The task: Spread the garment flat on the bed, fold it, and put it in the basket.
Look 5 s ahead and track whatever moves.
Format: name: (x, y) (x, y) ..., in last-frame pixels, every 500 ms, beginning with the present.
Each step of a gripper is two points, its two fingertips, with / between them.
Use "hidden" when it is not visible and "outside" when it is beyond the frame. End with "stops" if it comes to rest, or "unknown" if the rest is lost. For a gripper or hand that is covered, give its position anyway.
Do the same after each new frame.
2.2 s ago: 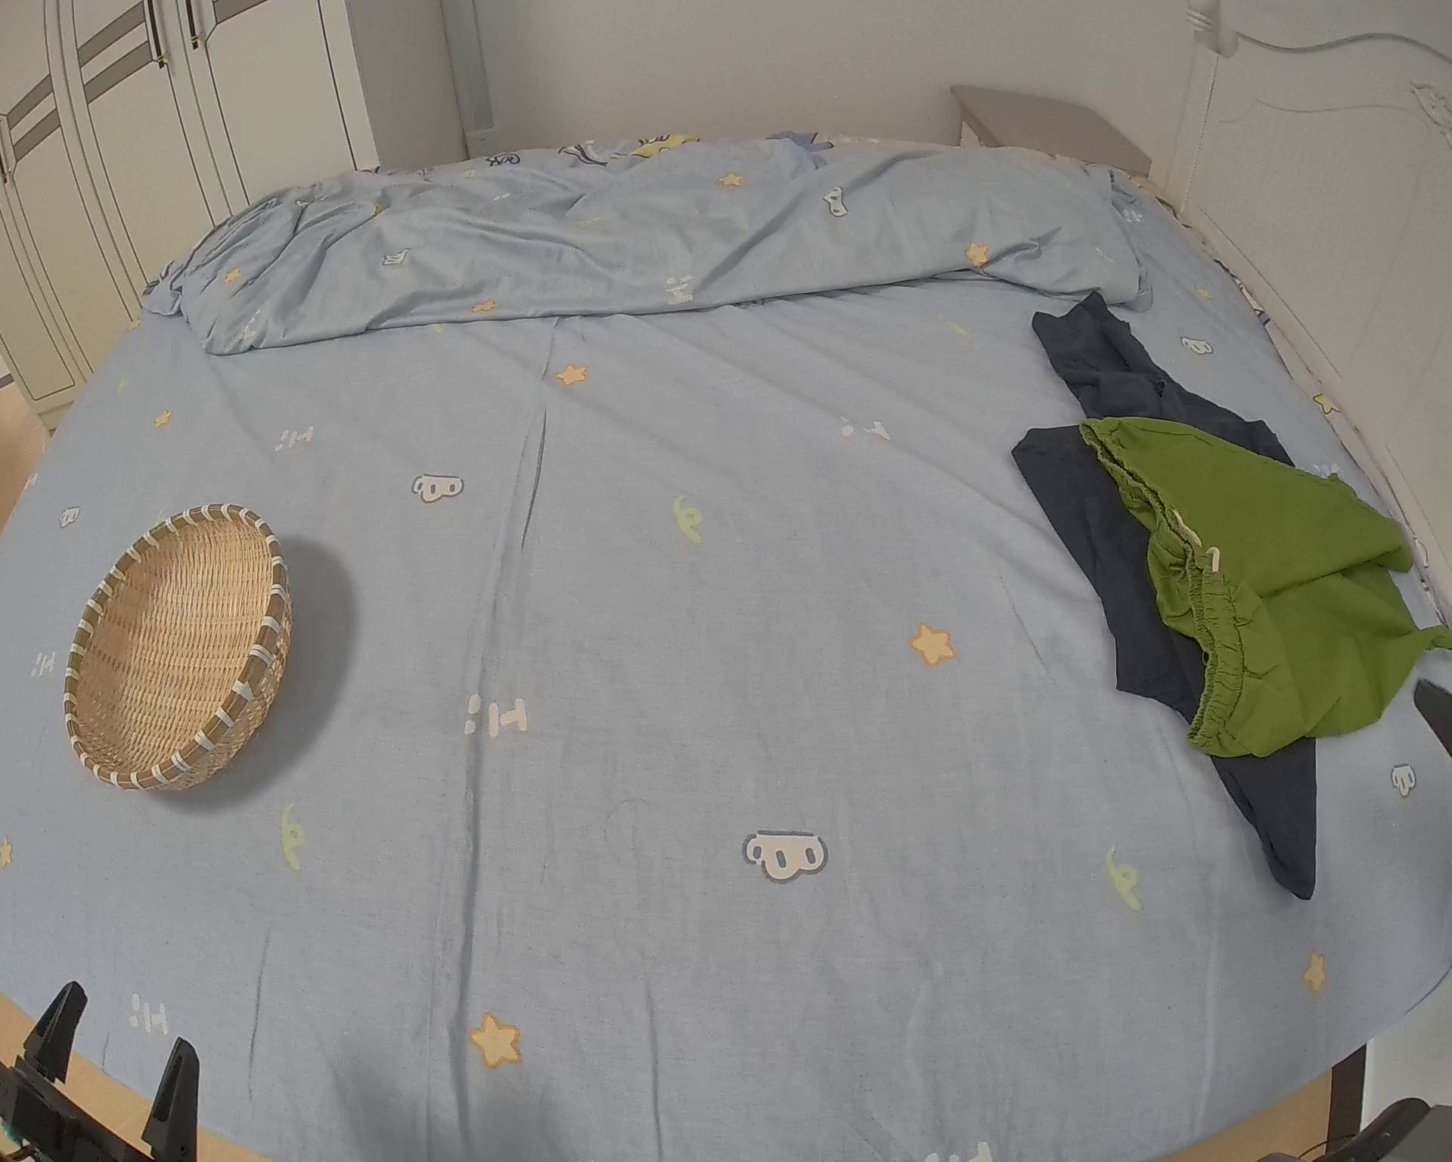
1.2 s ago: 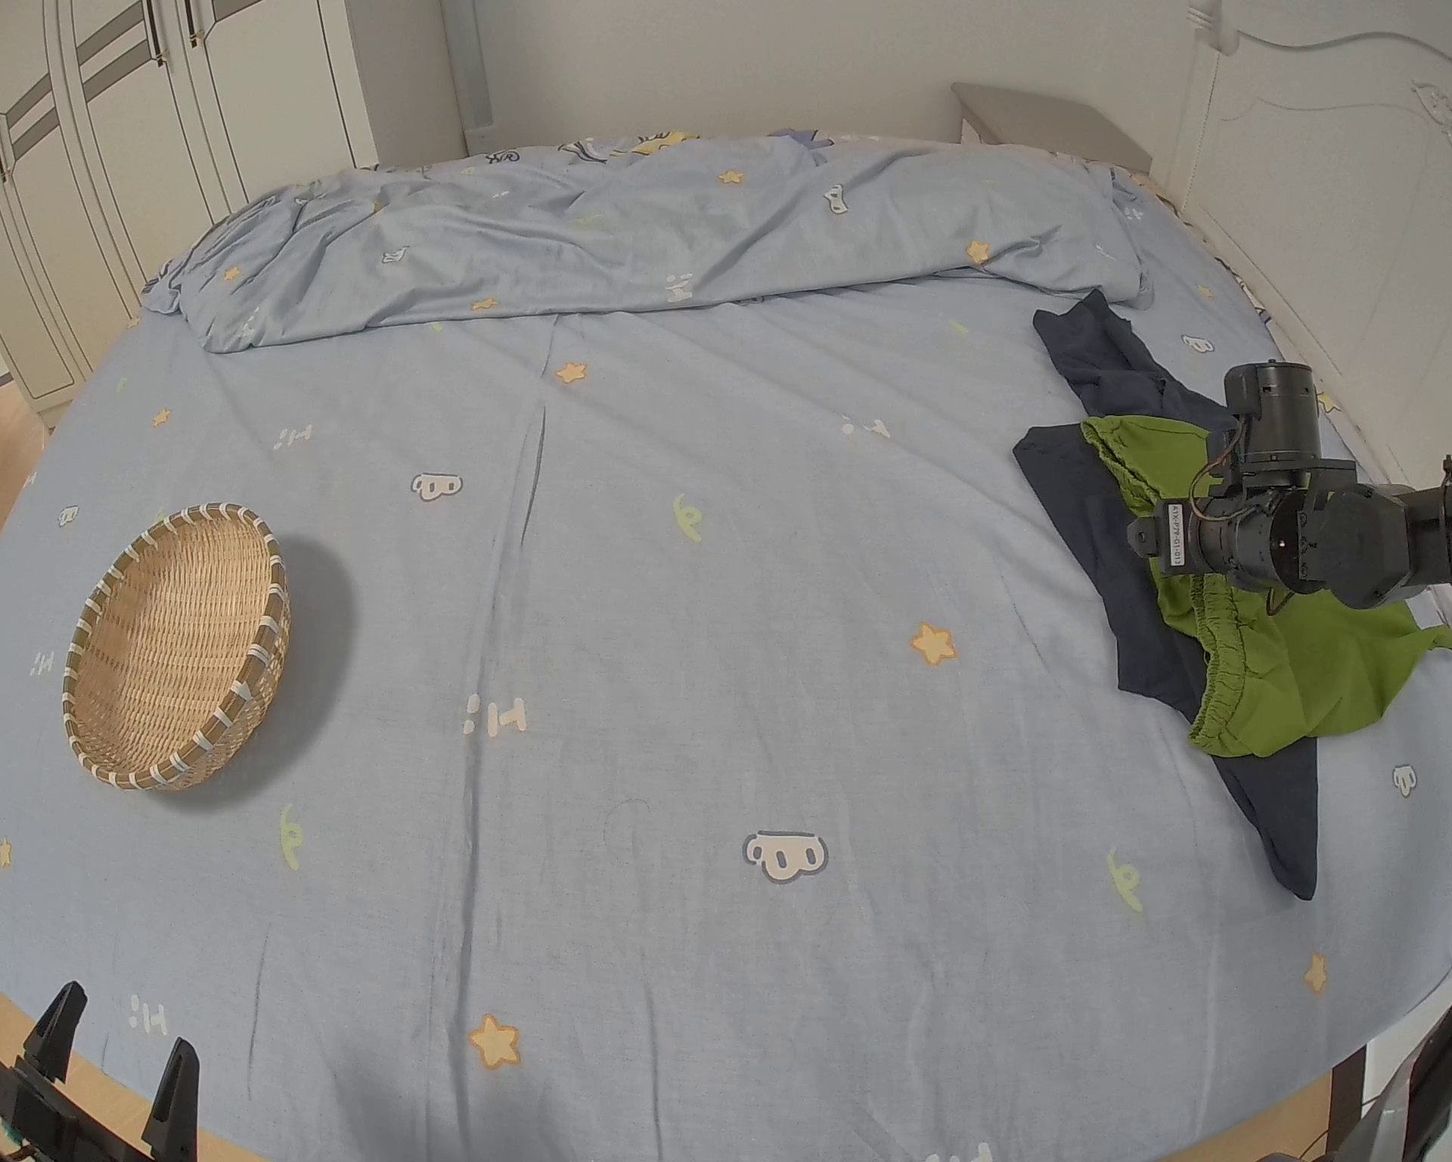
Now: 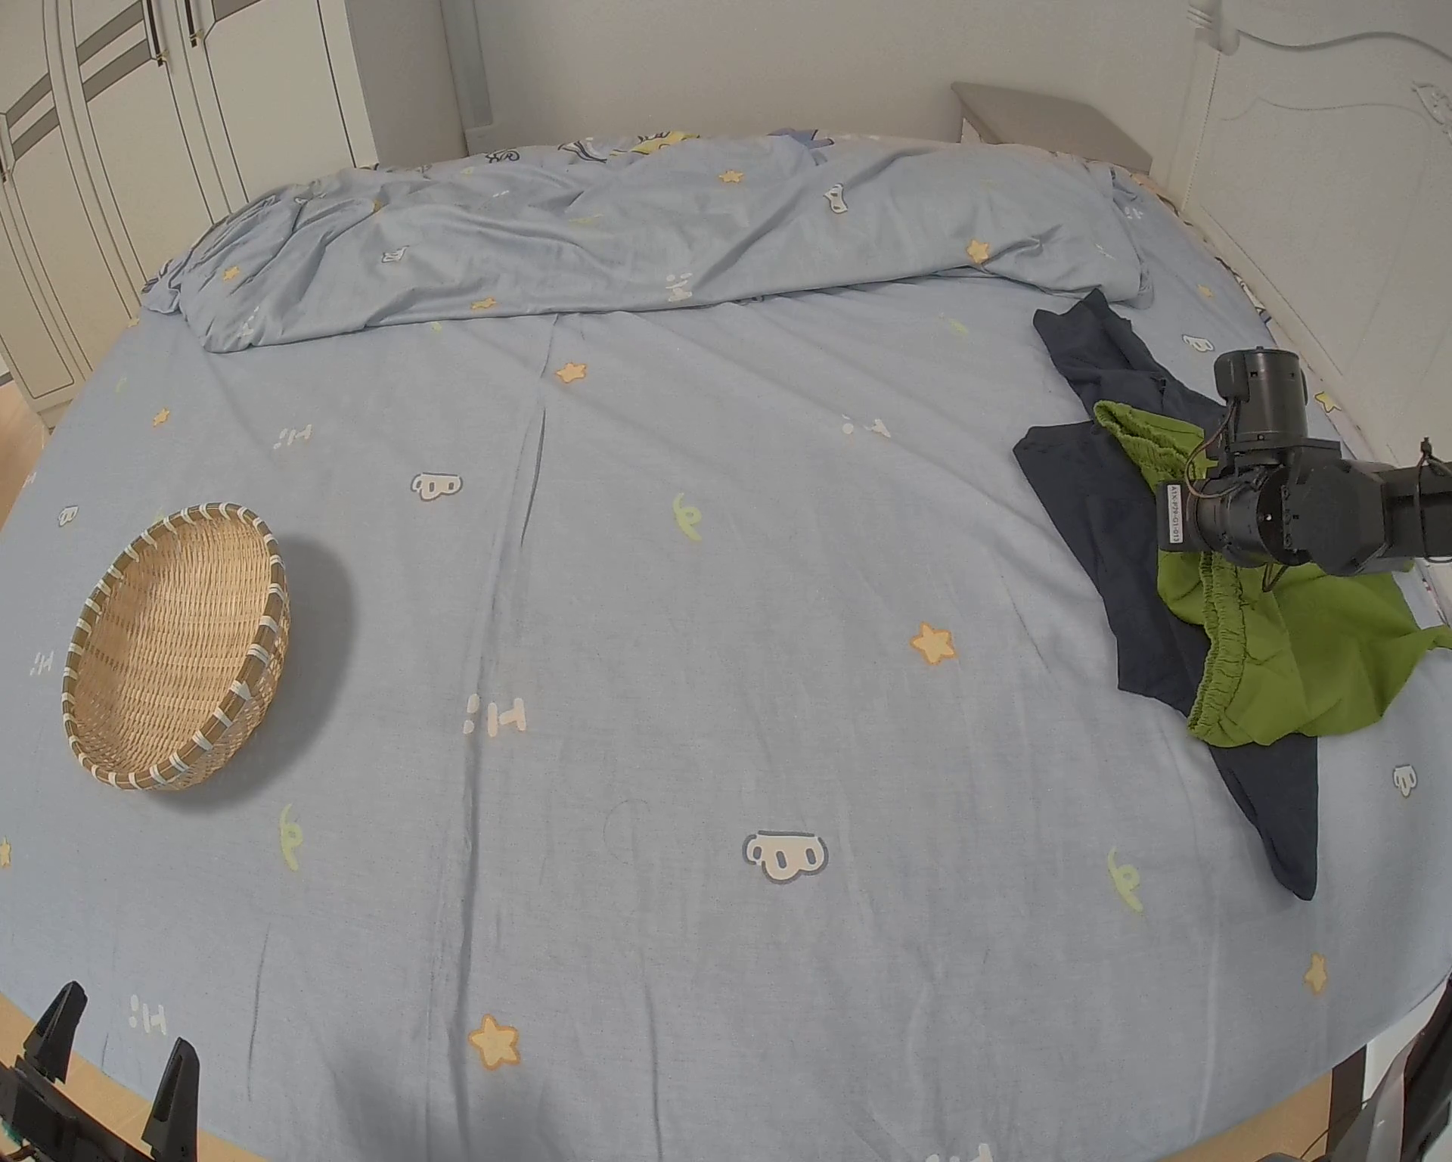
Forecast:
green shorts: (1270, 574) (1280, 576) (1103, 636) (926, 695) (785, 744) (782, 751) stops
robot's left gripper: (70, 975)/(174, 1036) (70, 975)/(174, 1036) (70, 975)/(174, 1036) (70, 975)/(174, 1036) (70, 975)/(174, 1036) (71, 975)/(176, 1038) (60, 962)/(169, 1032) outside/(50, 893) (302, 895)/(399, 988) (384, 950)/(471, 1048) (410, 889)/(494, 973)
robot's right gripper: (1175, 520)/(1185, 519) (1193, 462)/(1204, 463) (1076, 404)/(1089, 410) (676, 365)/(698, 374) (514, 583)/(534, 584) (439, 636)/(612, 630) (586, 676)/(753, 669) (811, 615)/(950, 632) (1036, 610)/(1126, 654) (1133, 591)/(1193, 642) (1139, 602)/(1198, 652)

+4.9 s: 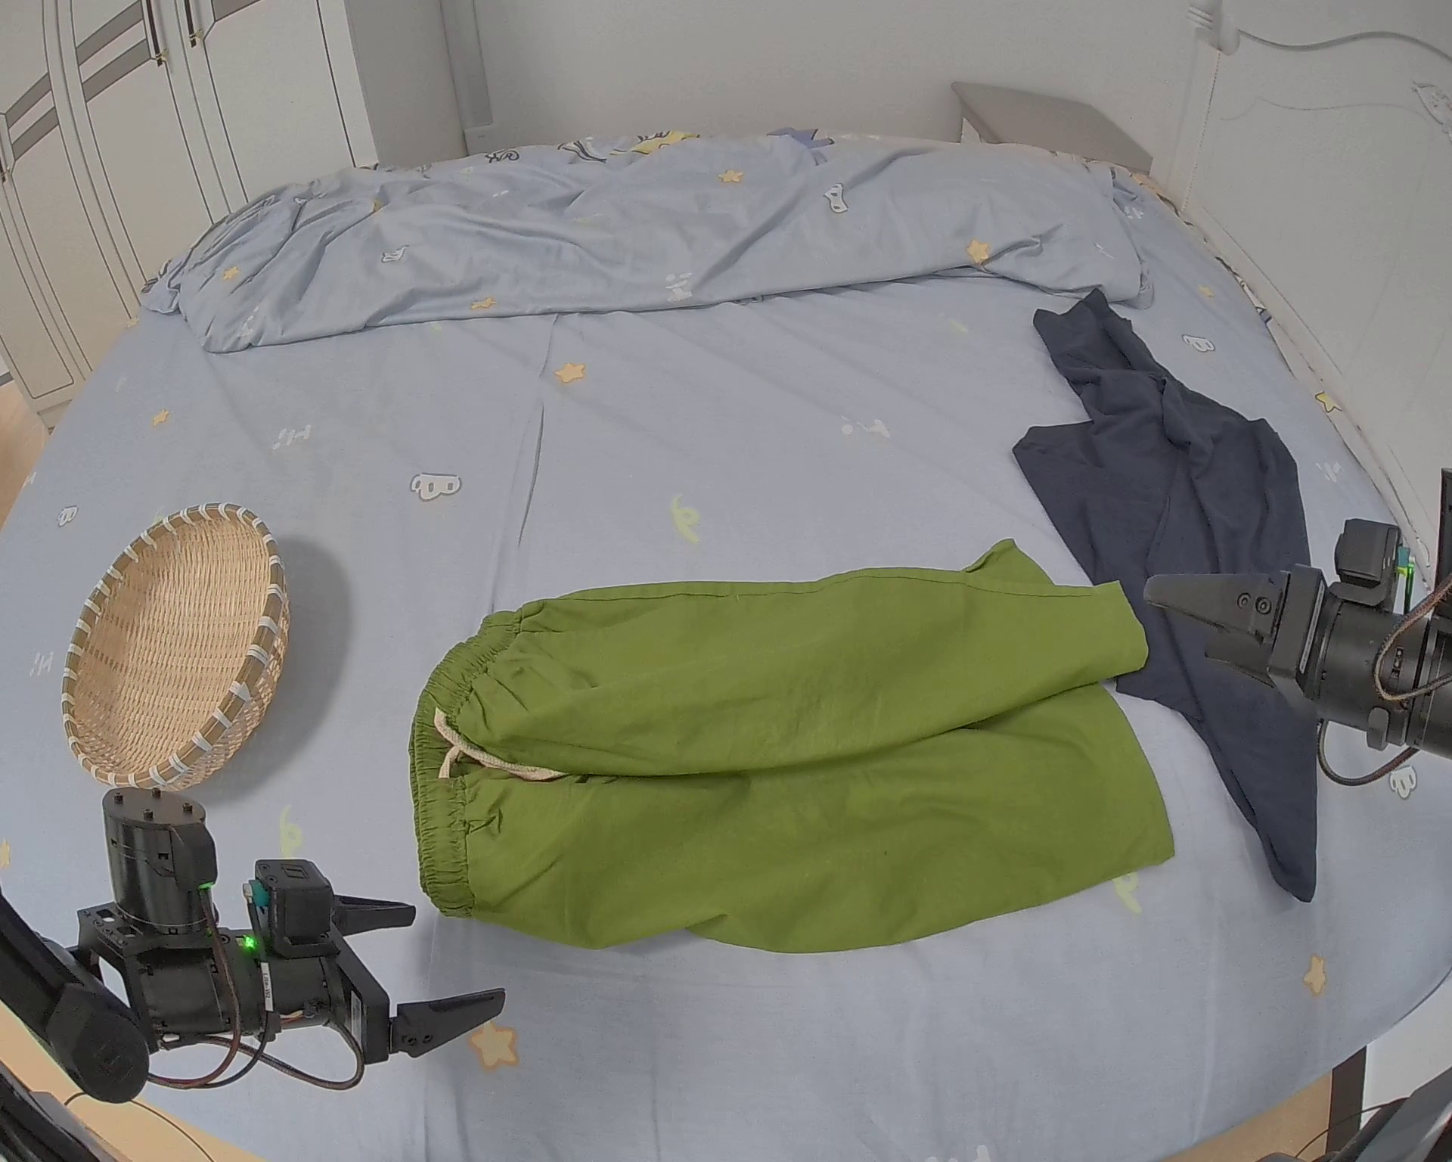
green shorts: (780, 758) (780, 758) (780, 758) (780, 758) (778, 760) (758, 778) stops
robot's left gripper: (409, 899)/(493, 985) (419, 845)/(504, 929) (439, 853)/(521, 932) (476, 894)/(485, 902) (452, 901)/(460, 906) (415, 971)/(422, 971) (385, 925)/(391, 925) stops
robot's right gripper: (1139, 599)/(1198, 649) (1142, 604)/(1201, 653) (1142, 605)/(1202, 654) (1142, 608)/(1202, 657) (1140, 613)/(1199, 660) (1142, 681)/(1203, 722) (1144, 851)/(1196, 872) (1112, 861)/(1154, 882) (1090, 856)/(1125, 882) (1080, 853)/(1104, 883) (1073, 848)/(1093, 880)

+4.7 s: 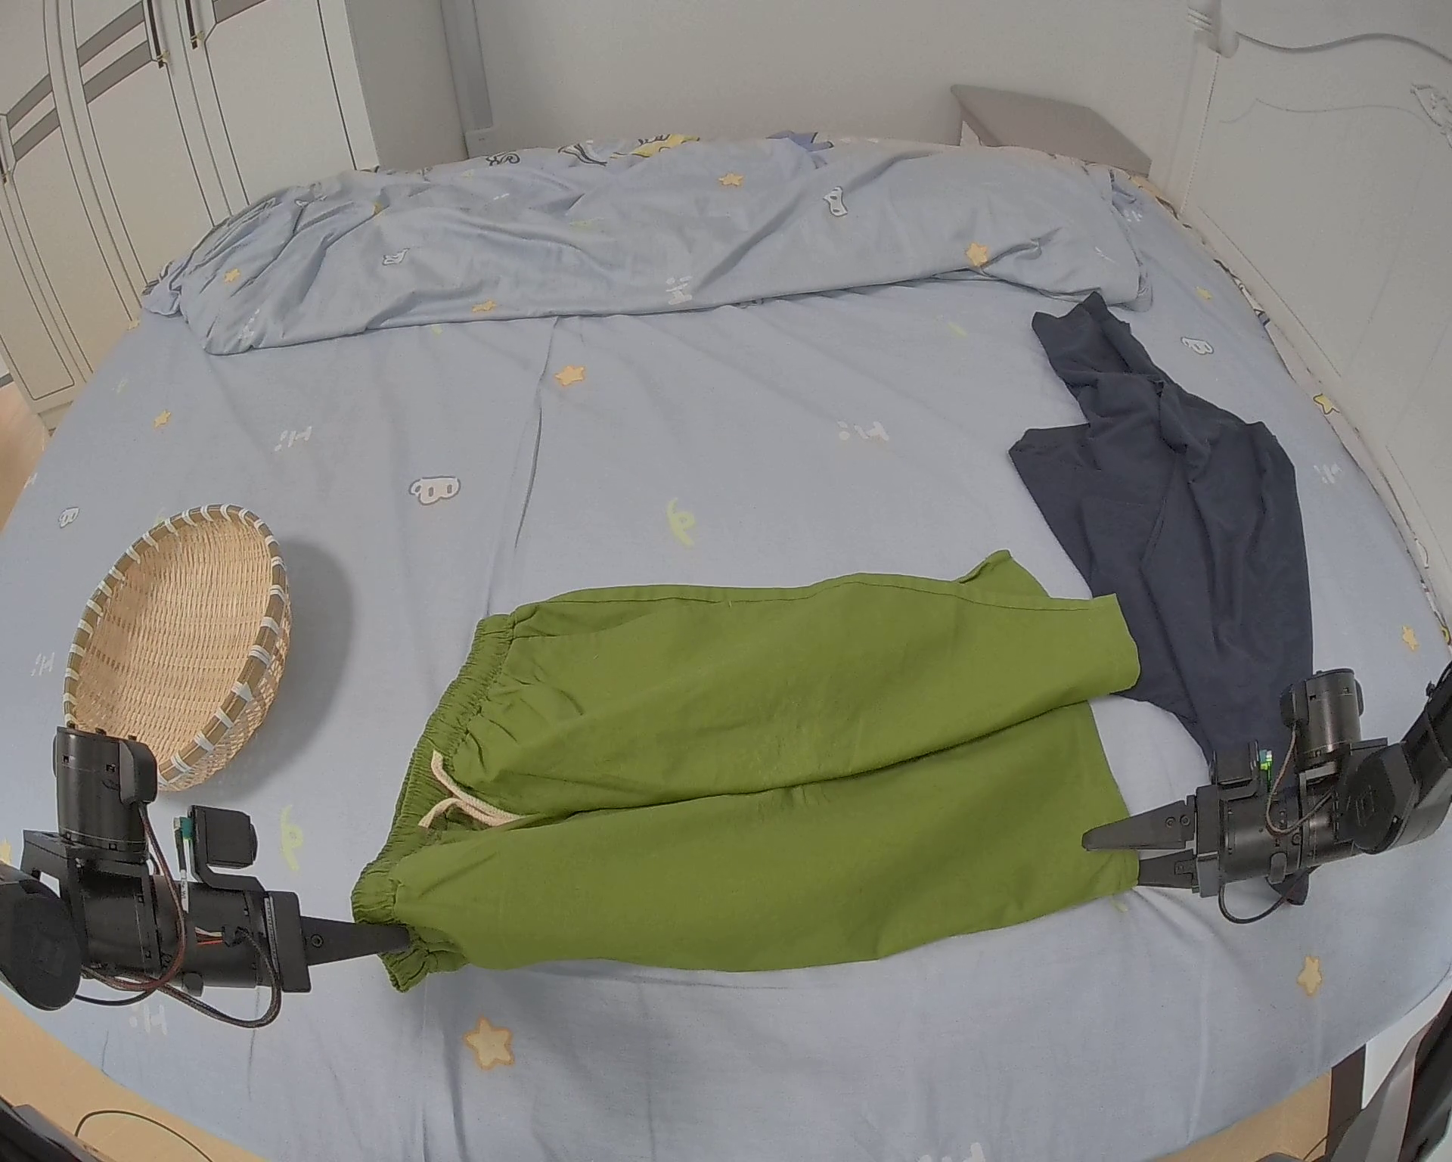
green shorts: (751, 776) (750, 775) (749, 774) (751, 781) (733, 824) (733, 847) (726, 865) (721, 877) stops
robot's left gripper: (391, 923)/(397, 924) (389, 921)/(396, 921) (382, 912)/(389, 913) (353, 898)/(359, 898) (312, 931)/(318, 931) (314, 944)/(319, 944) (319, 1005)/(325, 1006) (308, 1019)/(313, 1020) (298, 1028)/(343, 1037) (272, 977)/(334, 989) (297, 699)/(359, 676)
robot's right gripper: (1075, 851)/(1098, 882) (1083, 843)/(1099, 877) (1101, 867)/(1103, 870) (1107, 886)/(1110, 888) (1101, 951)/(1107, 950) (1111, 997)/(1117, 996) (1110, 1007)/(1116, 1006) (1093, 1004)/(1099, 1003) (1058, 1010)/(1127, 998) (1076, 960)/(1143, 946) (1121, 738)/(1199, 733)

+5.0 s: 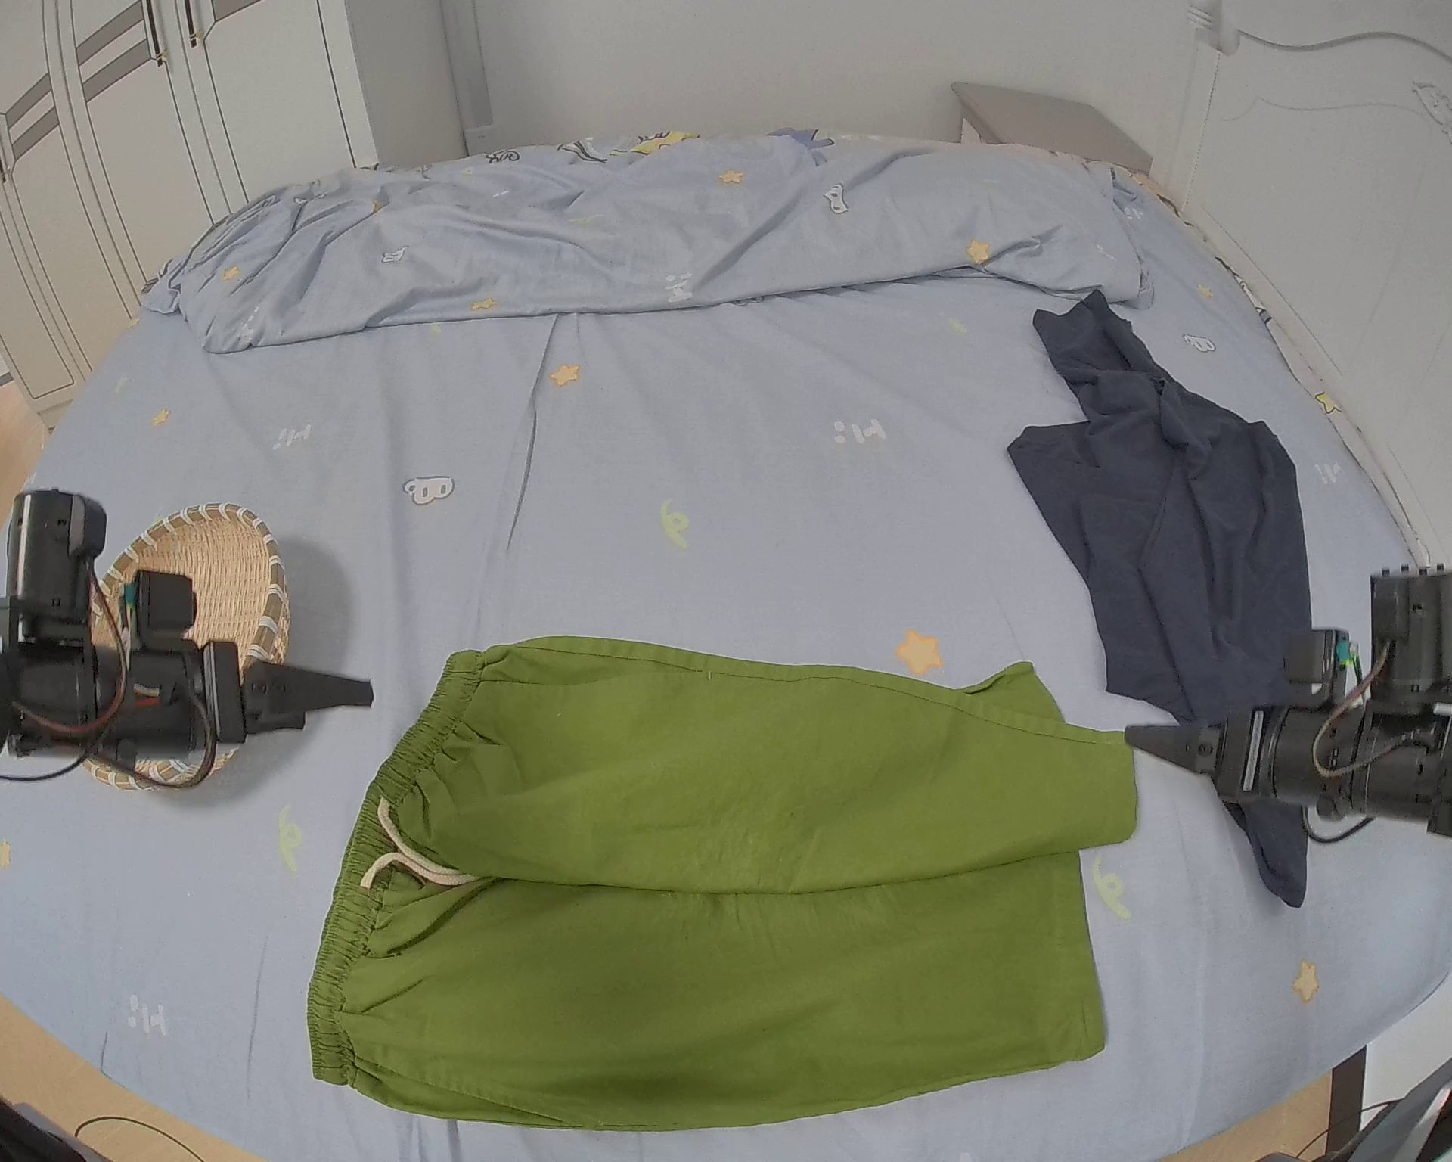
green shorts: (717, 885) (717, 885) (717, 885) (717, 885) (716, 885) (714, 881) (712, 878) (712, 876) (712, 874) (717, 840) (721, 806)
robot's left gripper: (297, 699)/(359, 676) (383, 601)/(445, 561) (423, 659)/(486, 623) (445, 678)/(493, 652) (457, 661)/(463, 657) (444, 649)/(450, 646) (441, 646)/(447, 643) (442, 646)/(448, 643) (434, 643)/(439, 640) (412, 623)/(418, 620) (366, 583)/(372, 579)
robot's right gripper: (1121, 738)/(1199, 733) (1098, 645)/(1175, 650) (1092, 653)/(1169, 658) (1090, 657)/(1167, 662) (1090, 665)/(1167, 670) (1111, 712)/(1174, 734) (1077, 742)/(1137, 759) (1075, 768)/(1087, 772) (1101, 730)/(1105, 732) (1110, 606)/(1115, 608) (1023, 497)/(1029, 498)

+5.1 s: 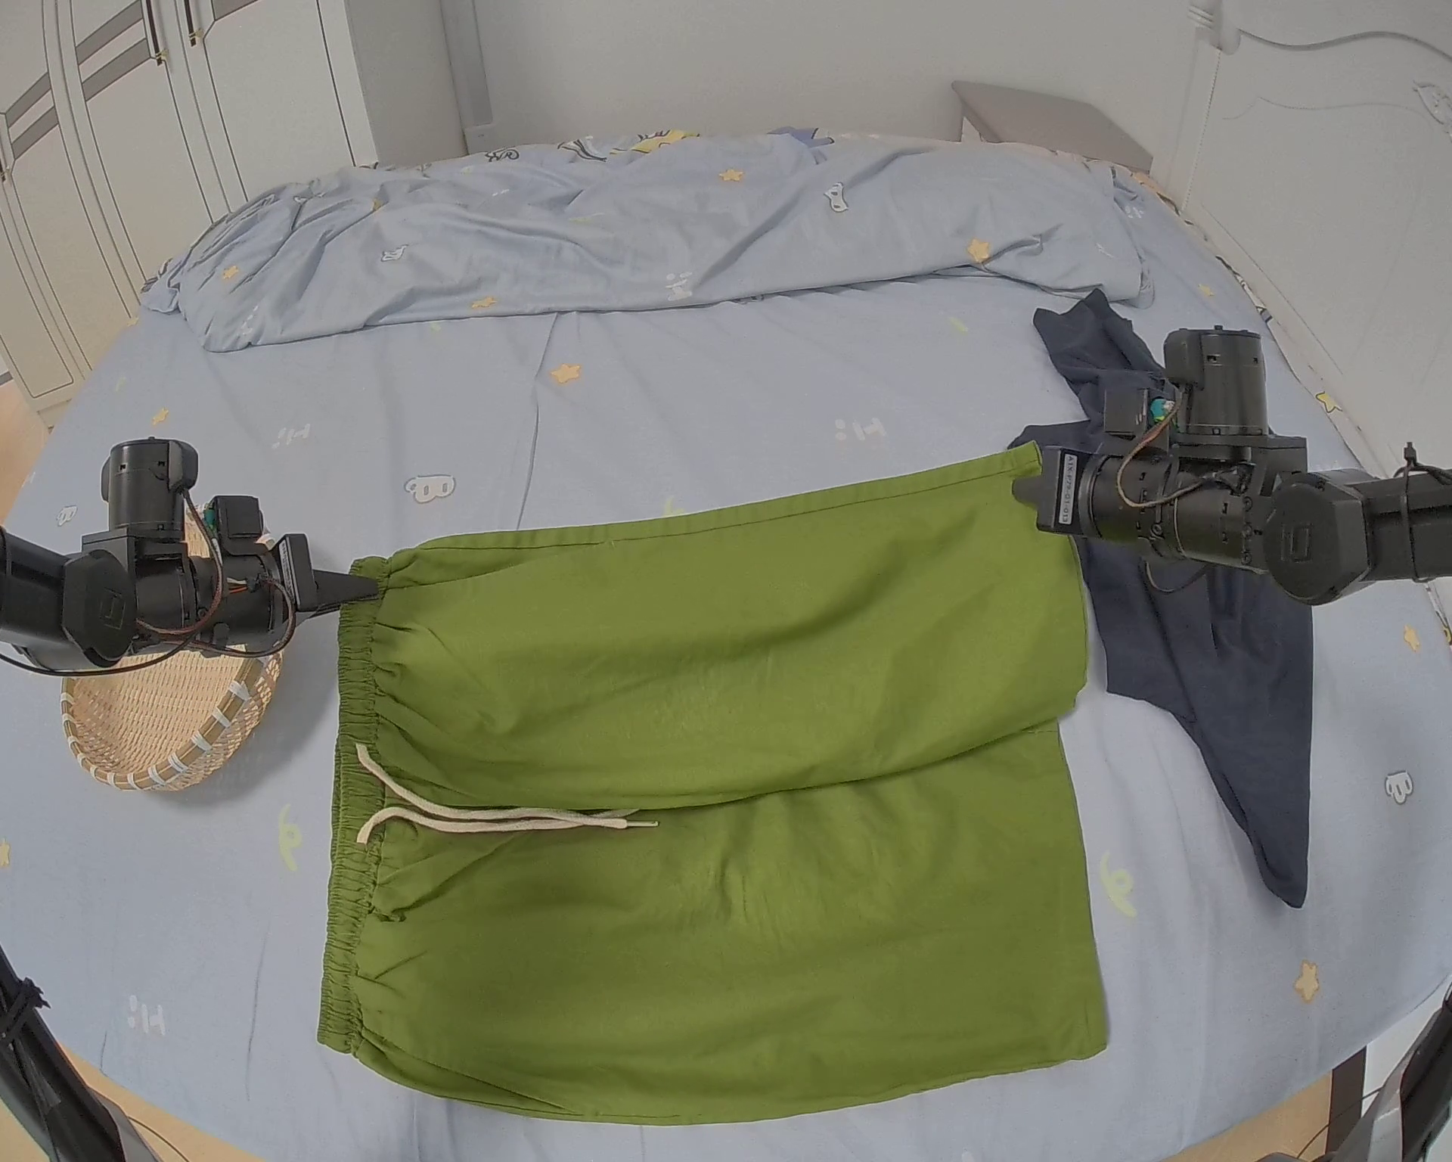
green shorts: (717, 803) (717, 783) (712, 760) (717, 776) (717, 774) (715, 767) (709, 766) (703, 765) (697, 765) (695, 776) (694, 778)
oval wicker basket: (177, 649) (177, 649) (177, 649) (177, 649) (177, 649) (177, 649) (177, 649) (177, 649) (177, 649) (152, 655) (149, 658)
robot's left gripper: (360, 579)/(365, 575) (352, 573)/(357, 570) (346, 574)/(352, 570) (347, 576)/(352, 573) (345, 575)/(351, 571) (343, 561)/(349, 558) (339, 555)/(344, 552) (335, 551)/(341, 548) (330, 553)/(336, 550) (309, 556)/(370, 523) (301, 551)/(362, 508)
robot's right gripper: (1009, 495)/(1016, 496) (1001, 430)/(1008, 431) (1002, 362)/(1009, 363) (1050, 445)/(1058, 445) (1049, 439)/(1057, 440) (1017, 422)/(1024, 423) (981, 422)/(988, 423) (964, 432)/(971, 432) (957, 439)/(963, 439) (908, 438)/(1003, 444) (945, 438)/(1043, 449)

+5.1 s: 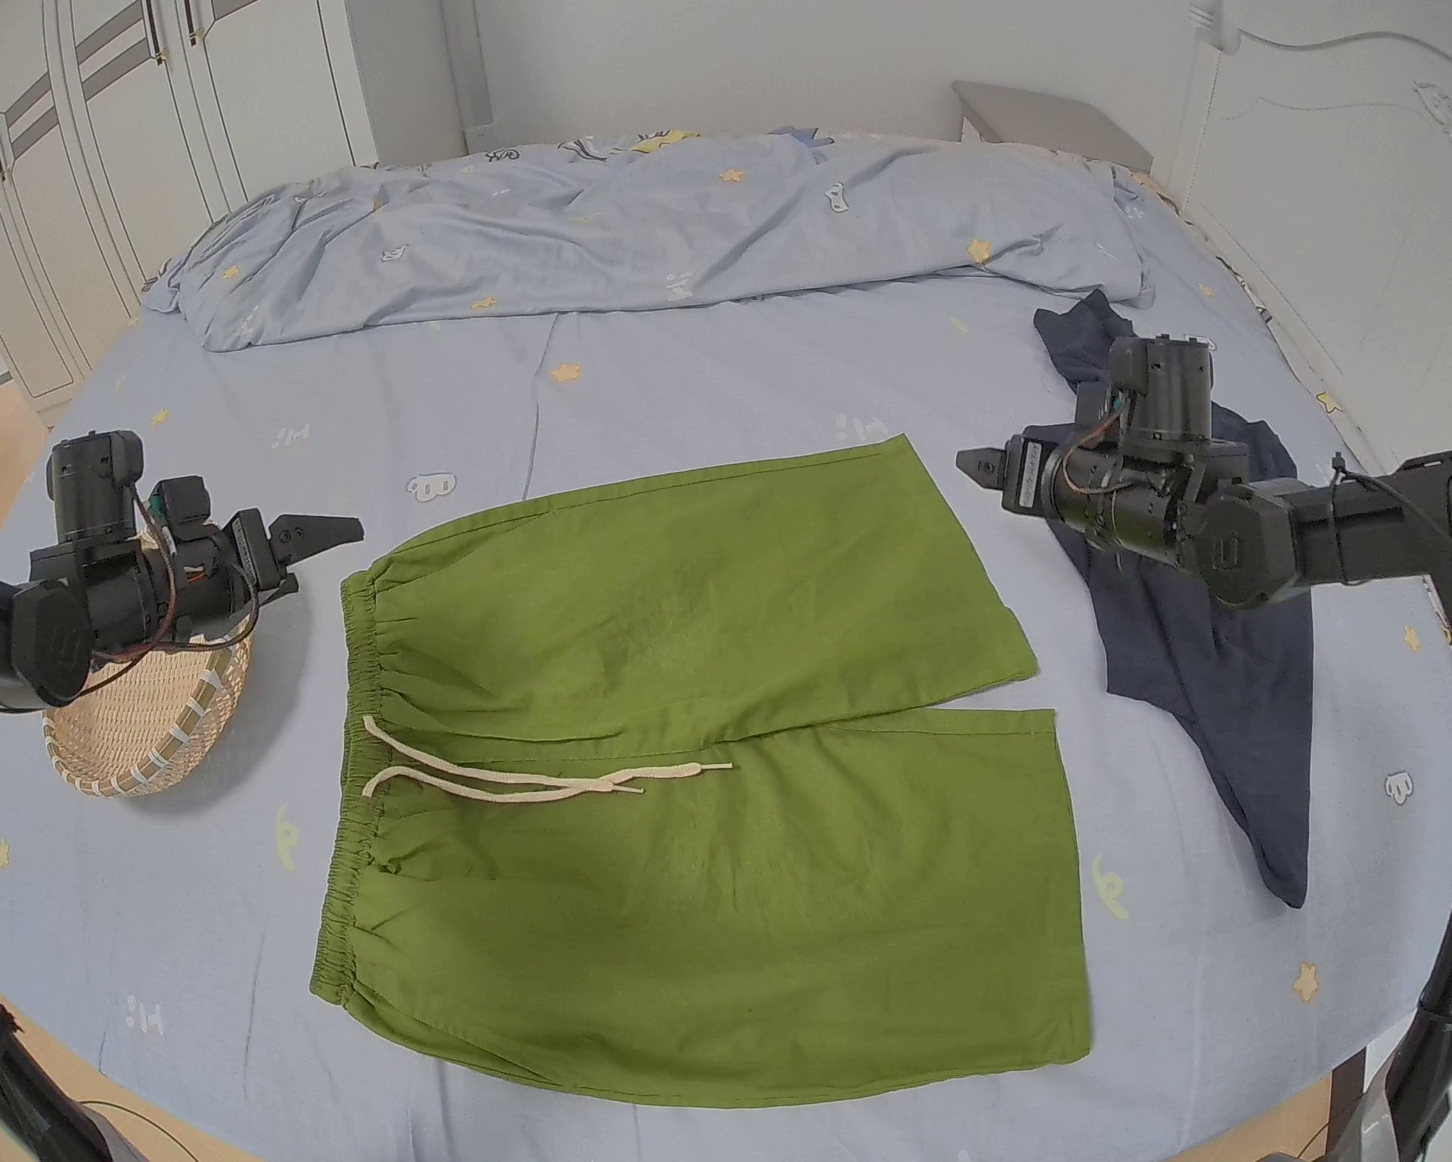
robot's left gripper: (291, 566)/(352, 518) (282, 800)/(342, 753) (300, 1006)/(365, 980) (331, 978)/(392, 951) (359, 960)/(365, 957) (335, 976)/(341, 974) (323, 974)/(329, 971) (325, 976)/(331, 973) (327, 977)/(333, 975) (323, 975)/(329, 972) (317, 972)/(323, 969)
robot's right gripper: (958, 472)/(1056, 484) (1040, 703)/(1135, 716) (1091, 758)/(1176, 772) (1098, 752)/(1182, 767) (1093, 760)/(1178, 774) (1090, 847)/(1175, 852) (1048, 1025)/(1117, 1016) (1007, 1050)/(1070, 1041) (986, 1050)/(1044, 1041) (1024, 1061)/(1035, 1060) (1053, 1054)/(1056, 1054)

